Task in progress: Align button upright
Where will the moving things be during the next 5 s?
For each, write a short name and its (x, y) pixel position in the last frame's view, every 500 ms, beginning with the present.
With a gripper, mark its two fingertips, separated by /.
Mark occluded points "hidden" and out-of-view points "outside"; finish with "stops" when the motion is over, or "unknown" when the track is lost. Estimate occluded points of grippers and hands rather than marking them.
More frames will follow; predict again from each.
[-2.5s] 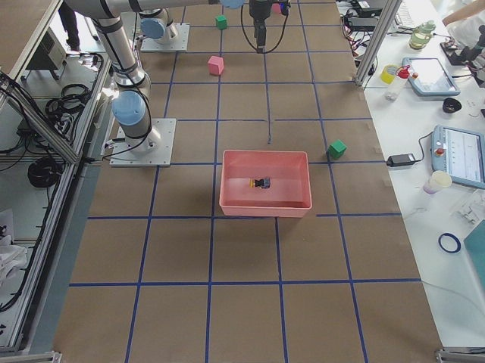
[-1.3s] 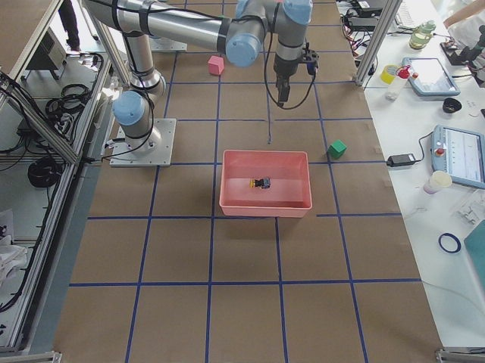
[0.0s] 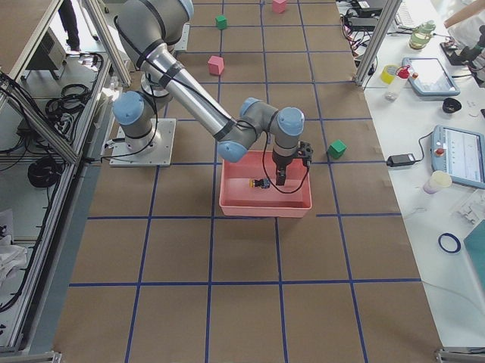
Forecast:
robot's right gripper: (279, 165)/(279, 184) (276, 166)/(276, 185) (273, 166)/(273, 185) (267, 169)/(267, 188) (265, 172)/(265, 190) (264, 172)/(264, 191) (265, 173)/(265, 191) (267, 172)/(268, 190) (265, 173)/(265, 190) (263, 175)/(263, 188) (263, 177)/(263, 185)

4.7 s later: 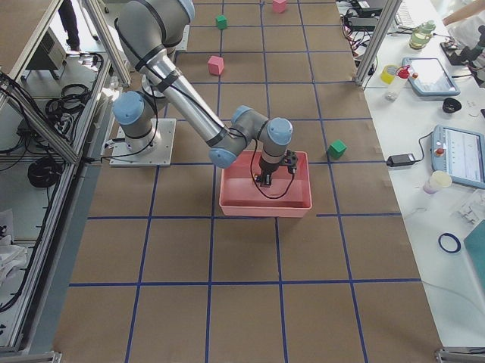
yellow-capped black push button: (262, 179) (264, 177) (276, 152) (285, 124) (279, 97) (274, 70) (271, 67) (268, 73) stops
robot's left gripper: outside outside outside outside outside outside outside outside outside/(231, 1) outside/(224, 7) (224, 15)/(223, 25)
robot's right gripper: (263, 178)/(263, 186) (265, 176)/(265, 184) (277, 159)/(278, 168) (289, 118)/(290, 126) (283, 81)/(284, 88) (274, 62)/(276, 68) (268, 64)/(271, 69) (268, 71)/(271, 76) (266, 74)/(269, 79) (265, 65)/(271, 77) (273, 62)/(279, 75)

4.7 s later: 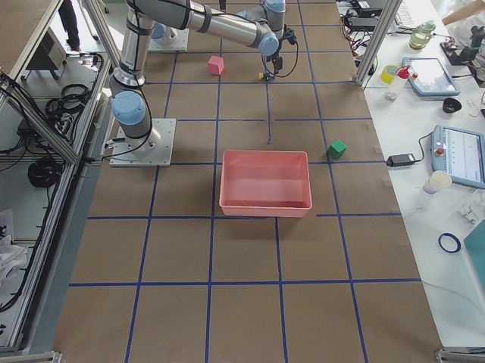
robot's left gripper: (223, 6)/(224, 15) (224, 21)/(223, 31) (230, 33)/(229, 42) (236, 44)/(235, 53) (242, 53)/(242, 61) (251, 60)/(250, 69) (256, 66)/(256, 74) (260, 70)/(260, 78) (262, 72)/(263, 80) (259, 77)/(260, 82) (258, 74)/(258, 78)
robot's right gripper: (267, 62)/(275, 74) (273, 58)/(278, 72) (264, 43)/(269, 56) (263, 43)/(268, 57) (265, 44)/(269, 58) (263, 40)/(267, 55) (264, 44)/(267, 59) (262, 47)/(265, 61) stops

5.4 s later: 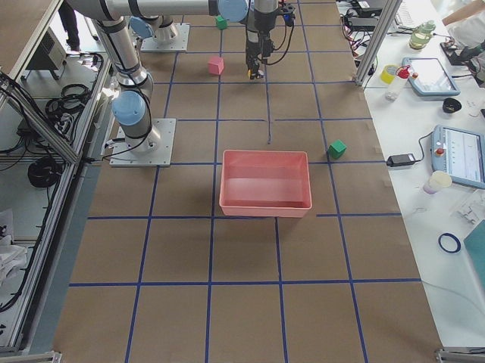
robot's left gripper: (250, 75)/(252, 79) (246, 73)/(250, 75) (245, 71)/(252, 73) (245, 70)/(252, 72) (246, 70)/(254, 71) (247, 72)/(254, 72) (246, 72)/(254, 74) (247, 66)/(261, 68) (266, 41)/(283, 41) (274, 19)/(286, 19) outside

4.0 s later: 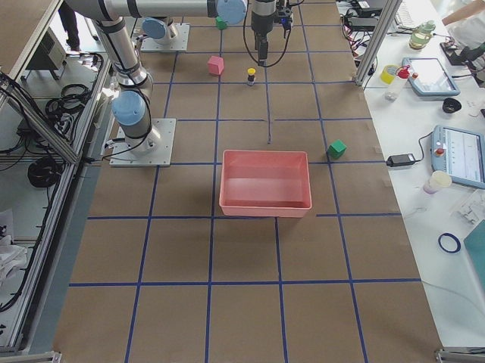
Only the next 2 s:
robot's left gripper: (267, 39)/(284, 38) (273, 17)/(285, 18) outside outside outside

